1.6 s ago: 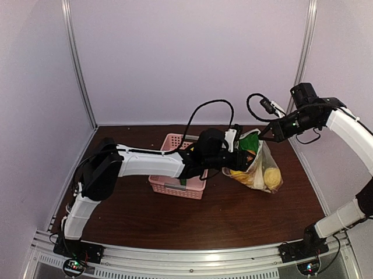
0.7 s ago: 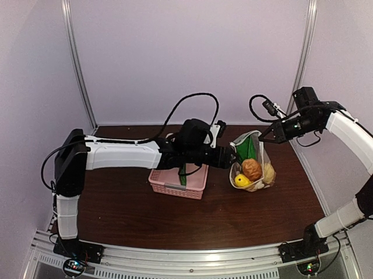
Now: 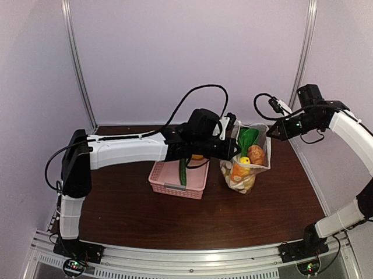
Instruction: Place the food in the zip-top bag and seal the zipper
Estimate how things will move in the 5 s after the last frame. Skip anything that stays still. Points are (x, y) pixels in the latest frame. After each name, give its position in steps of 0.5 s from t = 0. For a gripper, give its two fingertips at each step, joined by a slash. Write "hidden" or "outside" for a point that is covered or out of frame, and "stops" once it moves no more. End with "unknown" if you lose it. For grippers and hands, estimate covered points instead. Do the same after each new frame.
clear dotted zip-top bag: (245, 158) (255, 159) (265, 161) (271, 162) (270, 162) (270, 163) (269, 163) (263, 164) (258, 164) stops
pink plastic basket: (181, 167) (181, 167) (181, 167) (181, 167) (181, 167) (181, 167) (181, 167) (184, 172) (185, 176) stops
green cucumber: (183, 165) (183, 165) (183, 165) (183, 165) (183, 165) (181, 164) (177, 163) (206, 149) (231, 139) (239, 142) (246, 145)
yellow lemon: (197, 151) (197, 151) (197, 151) (197, 151) (197, 151) (196, 151) (196, 152) (193, 156) (191, 160) hidden hidden
brown potato: (256, 156) (261, 160) (266, 165) (268, 168) (267, 168) (267, 169) (267, 169) (262, 169) (257, 170) (255, 171) (252, 172)
yellow-orange mango: (240, 169) (248, 172) (257, 176) (261, 178) (260, 179) (260, 180) (260, 180) (253, 181) (247, 180) (243, 177) (239, 175)
green leafy bok choy: (245, 148) (253, 151) (261, 154) (266, 155) (265, 156) (265, 157) (265, 157) (260, 158) (255, 158) stops
pale yellow round food: (247, 182) (263, 176) (279, 171) (289, 167) (287, 167) (287, 167) (286, 167) (279, 173) (273, 177) stops
robot's left gripper: (239, 150)/(240, 150) (242, 140)/(242, 141) (236, 143)/(246, 144) (185, 154)/(198, 154) (177, 161)/(189, 162) (178, 154)/(187, 155) (181, 156)/(183, 156) (208, 96)/(211, 97) (239, 120)/(241, 121) (250, 110)/(252, 112) (248, 128)/(251, 129)
robot's right gripper: (268, 135)/(268, 135) (276, 128)/(276, 128) (276, 129)/(276, 129) (271, 139)/(271, 139) (271, 138)/(271, 138) (271, 139)/(271, 139) (271, 139)/(271, 139) (272, 138)/(272, 138) (271, 139)/(271, 139) (268, 139)/(268, 139) (267, 135)/(267, 135)

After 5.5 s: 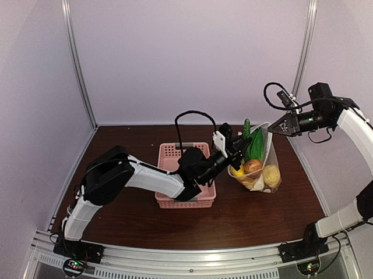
clear dotted zip-top bag: (256, 160) (257, 162) (258, 160) (266, 155) (255, 156) (258, 162) (260, 166) (259, 167) (259, 168) (259, 168) (264, 169)
green cucumber: (246, 148) (247, 139) (253, 137) (253, 141) (250, 147) (251, 156) (252, 165) (250, 166) (251, 167) (253, 167) (263, 164)
brown potato: (254, 169) (254, 175) (255, 174) (255, 168) (252, 169) (255, 177) (256, 184) (253, 183) (253, 183) (253, 184) (258, 187)
yellow-orange mango: (241, 173) (242, 176) (244, 176) (251, 173) (241, 169) (245, 176) (246, 183) (244, 180) (244, 180) (245, 180) (250, 183)
green leafy bok choy: (256, 153) (254, 157) (256, 155) (263, 148) (254, 150) (256, 156) (256, 162) (255, 162) (255, 162) (256, 162) (260, 164)
pale yellow round food: (271, 176) (271, 177) (273, 174) (283, 168) (269, 174) (274, 175) (276, 176) (276, 178) (276, 178) (276, 178) (280, 176)
robot's left gripper: (248, 137)/(250, 138) (246, 123)/(249, 125) (254, 124)/(257, 126) (249, 134)/(262, 143) (231, 97)/(253, 112) (221, 129)/(236, 135) (229, 148)/(238, 149) (229, 146)/(237, 147) (231, 156)/(237, 157) (236, 157)/(238, 157) (250, 157)/(251, 158)
robot's right gripper: (269, 130)/(269, 130) (269, 135)/(269, 135) (269, 133)/(269, 133) (270, 125)/(270, 125) (272, 127)/(272, 127) (270, 137)/(270, 137) (267, 142)/(267, 142) stops

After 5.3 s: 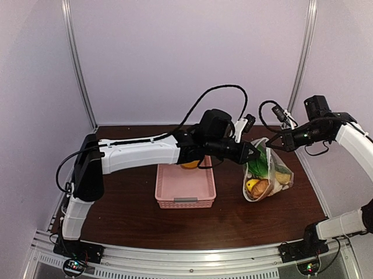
clear dotted zip-top bag: (266, 170) (260, 165) (260, 169) (247, 173) (252, 170) (255, 167) (251, 157) (249, 145) (255, 154) (247, 156) (241, 157)
green cucumber: (270, 163) (265, 165) (269, 176) (258, 181) (265, 175) (268, 171) (260, 165) (249, 155) (258, 157) (253, 162) (249, 166)
brown potato: (261, 188) (255, 183) (242, 175) (237, 174) (244, 179) (248, 181) (254, 167) (263, 149) (260, 163) (261, 158) (261, 155)
yellow-orange mango: (253, 185) (247, 179) (247, 184) (232, 183) (237, 180) (241, 179) (239, 168) (239, 152) (246, 161) (243, 161) (241, 161)
green leafy bok choy: (263, 165) (258, 159) (258, 163) (247, 166) (250, 163) (253, 161) (251, 150) (251, 137) (258, 148) (250, 149) (245, 150)
pale yellow round food: (282, 175) (275, 169) (277, 186) (259, 194) (265, 186) (268, 182) (269, 181) hidden hidden hidden hidden
robot's left gripper: (257, 154)/(259, 154) (250, 161)/(252, 161) (243, 155)/(255, 161) (219, 153)/(234, 156) (223, 173)/(235, 174) (229, 165)/(240, 166) (239, 161)/(240, 161) (238, 138)/(238, 138) (250, 140)/(250, 140) (244, 139)/(244, 139) (244, 139)/(244, 139)
robot's right gripper: (267, 145)/(267, 145) (266, 144)/(266, 144) (266, 139)/(266, 139) (265, 141)/(265, 141) (264, 141)/(264, 141) (266, 140)/(266, 140) (271, 140)/(271, 140) (272, 140)/(273, 139) (273, 138)/(275, 137) (276, 155)/(281, 147) (272, 163)/(274, 152)

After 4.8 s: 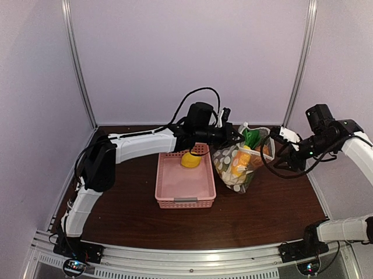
clear dotted zip-top bag: (241, 157) (241, 157) (255, 166) (272, 177) (258, 174) (246, 178) (244, 180) (244, 179) stops
green cucumber: (249, 166) (249, 166) (265, 171) (286, 180) (271, 181) (260, 184) stops
yellow lemon: (191, 160) (191, 160) (191, 160) (191, 160) (191, 160) (191, 160) (191, 160) (191, 160) (191, 160) (191, 159) (196, 150)
brown potato: (261, 155) (260, 156) (267, 163) (276, 174) (261, 177) (248, 186) stops
yellow-orange mango: (241, 161) (240, 161) (249, 167) (260, 172) (248, 167) (233, 176) stops
green leafy bok choy: (245, 150) (245, 150) (258, 160) (273, 173) (260, 171) (250, 169) stops
pale yellow round food: hidden hidden hidden (275, 200) (253, 197) (247, 198) stops
robot's left gripper: (244, 139)/(244, 139) (244, 140)/(244, 140) (240, 140)/(247, 136) (234, 126)/(243, 122) (229, 146)/(239, 142) (225, 140)/(235, 135) (231, 139)/(242, 136) (205, 139)/(219, 139) (184, 145)/(199, 149) (183, 156)/(196, 161) (186, 155)/(197, 159)
robot's right gripper: (274, 166)/(277, 156) (268, 164)/(270, 154) (268, 149)/(268, 149) (270, 145)/(270, 145) (274, 136)/(274, 136) (247, 180)/(247, 179) (240, 168)/(239, 166) (243, 160)/(245, 144) (256, 132)/(266, 123) (258, 141)/(269, 133) (262, 148)/(267, 144)

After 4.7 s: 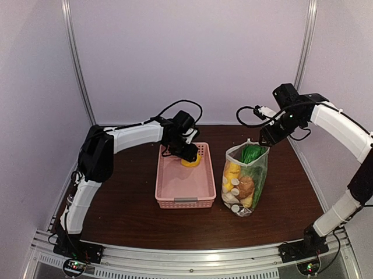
clear dotted zip-top bag: (245, 177) (246, 177) (247, 175) (248, 174) (249, 173) (250, 170) (251, 167) (248, 166) (245, 166) stops
green cucumber: (258, 184) (260, 183) (262, 181) (263, 179) (265, 177) (266, 172) (265, 166) (260, 162) (255, 163) (253, 162) (248, 161)
yellow lemon: (191, 159) (198, 145) (234, 130) (249, 141) (254, 158) (255, 166) (255, 168) (255, 176) (257, 176) (259, 174) (261, 169)
brown potato: (245, 187) (246, 186) (248, 186) (250, 186) (252, 186) (253, 184) (255, 183) (254, 186) (250, 185) hidden hidden
yellow-orange mango: (231, 176) (232, 176) (233, 176) (234, 178) (235, 179) (236, 177) (239, 175) (240, 178) (240, 180) (242, 180) (246, 179)
green leafy bok choy: (248, 169) (249, 168) (249, 166) (250, 164) (251, 163) (252, 161) (250, 158) (244, 158) (238, 160) stops
pale yellow round food: (245, 199) (247, 199) (249, 198) (252, 197) (254, 196) hidden hidden hidden hidden hidden hidden
robot's left gripper: (185, 156)/(195, 160) (188, 149)/(199, 153) (231, 111)/(240, 115) (239, 140)/(247, 142) (247, 151)/(255, 153) (247, 159)/(260, 162) (222, 120)/(236, 122) (214, 136)/(224, 148) (223, 144)/(226, 156) (228, 148)/(229, 153) (227, 148)/(228, 153)
robot's right gripper: (260, 143)/(269, 138) (265, 147)/(266, 146) (264, 139)/(264, 139) (262, 138)/(262, 138) (262, 137)/(262, 137) (260, 134)/(261, 134) (259, 131)/(259, 131) (250, 136)/(250, 136) (242, 143)/(242, 143) (242, 150)/(245, 144) (267, 169)/(272, 160)

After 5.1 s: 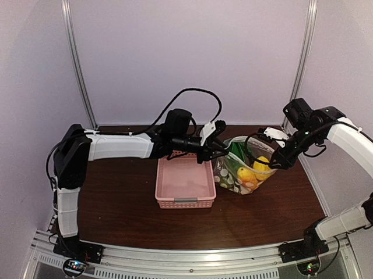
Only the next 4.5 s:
clear dotted zip-top bag: (245, 164) (245, 164) (245, 164) (243, 163) (241, 160) (234, 169) (234, 170) (243, 170) (249, 185) (247, 185)
pink plastic basket: (185, 176) (185, 176) (185, 176) (182, 176) (176, 178) (173, 178) stops
green cucumber: (246, 161) (244, 159) (244, 159) (239, 160) (230, 162) (223, 169) (223, 168) (232, 170) (240, 184) (238, 184)
yellow lemon: (262, 167) (261, 165) (260, 165) (261, 161) (263, 156) (252, 171) (252, 176) (265, 174) (269, 186) (267, 185)
yellow-orange mango: (247, 178) (248, 177) (247, 177) (249, 173) (251, 166) (241, 178) (241, 182) (253, 182) (257, 198) (255, 197)
green leafy bok choy: (236, 160) (235, 160) (234, 161) (234, 159) (235, 157) (229, 166) (231, 167) (242, 169) (245, 184) (243, 184)
robot's left gripper: (227, 149)/(228, 154) (225, 150)/(226, 155) (222, 152)/(224, 160) (218, 153)/(218, 155) (220, 132)/(220, 133) (226, 145)/(226, 146) (228, 150)/(228, 150) (252, 138)/(252, 139) (241, 166)/(241, 167) (236, 161)/(237, 163)
robot's right gripper: (270, 167)/(275, 159) (274, 156)/(281, 147) (272, 150)/(272, 150) (274, 146)/(274, 146) (280, 138)/(280, 138) (277, 148)/(280, 137) (253, 165)/(256, 142) (264, 152)/(268, 126) (263, 175)/(265, 150) (264, 161)/(265, 138)

